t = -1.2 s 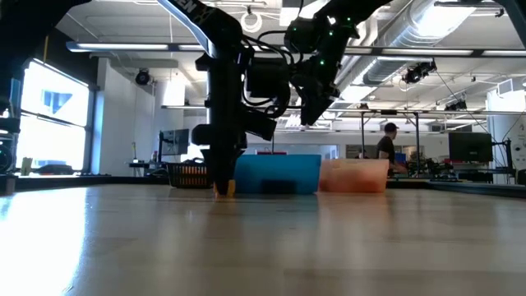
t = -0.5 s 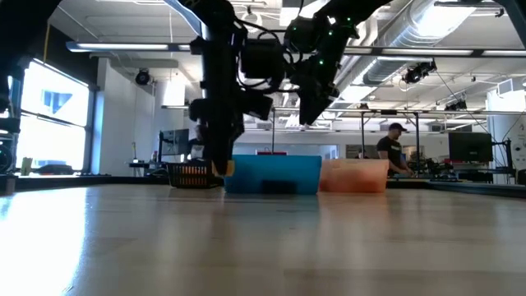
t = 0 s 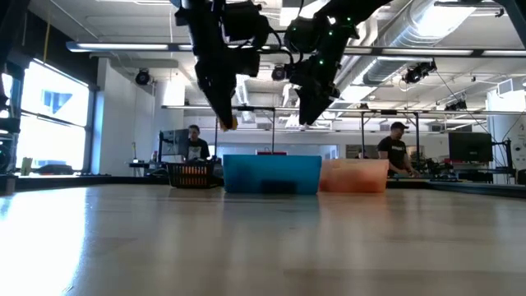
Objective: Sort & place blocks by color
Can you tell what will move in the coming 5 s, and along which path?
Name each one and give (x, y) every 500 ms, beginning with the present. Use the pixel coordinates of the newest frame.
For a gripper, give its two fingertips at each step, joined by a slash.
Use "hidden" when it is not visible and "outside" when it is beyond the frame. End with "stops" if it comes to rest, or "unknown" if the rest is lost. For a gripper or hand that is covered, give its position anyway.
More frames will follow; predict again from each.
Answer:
orange block: (229, 123) (210, 134) (198, 148) (196, 167) stops
robot's left gripper: (231, 129)/(230, 128) (207, 140)/(212, 140) (197, 142)/(203, 142) (195, 141)/(206, 141) (212, 104)/(221, 100) (197, 69)/(199, 54) (158, 60)/(150, 38) (132, 70)/(119, 46) (134, 88)/(125, 67) stops
robot's right gripper: (301, 125)/(308, 125) (298, 123)/(305, 125) (294, 121)/(300, 122) (291, 120)/(298, 122) (283, 113)/(291, 120) (259, 66)/(267, 75) (245, 24)/(255, 42) outside outside (366, 3)/(372, 13) (397, 34)/(398, 49)

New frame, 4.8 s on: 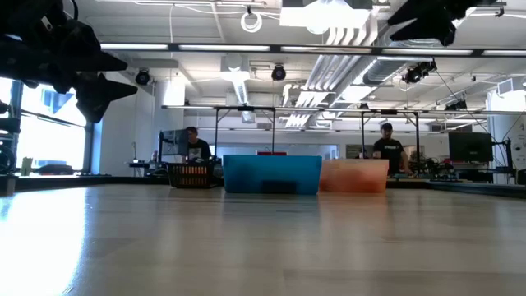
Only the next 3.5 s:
robot's right gripper: (384, 23)/(388, 37) (405, 57)/(405, 71) (410, 71)/(404, 88) (420, 61)/(408, 80) stops

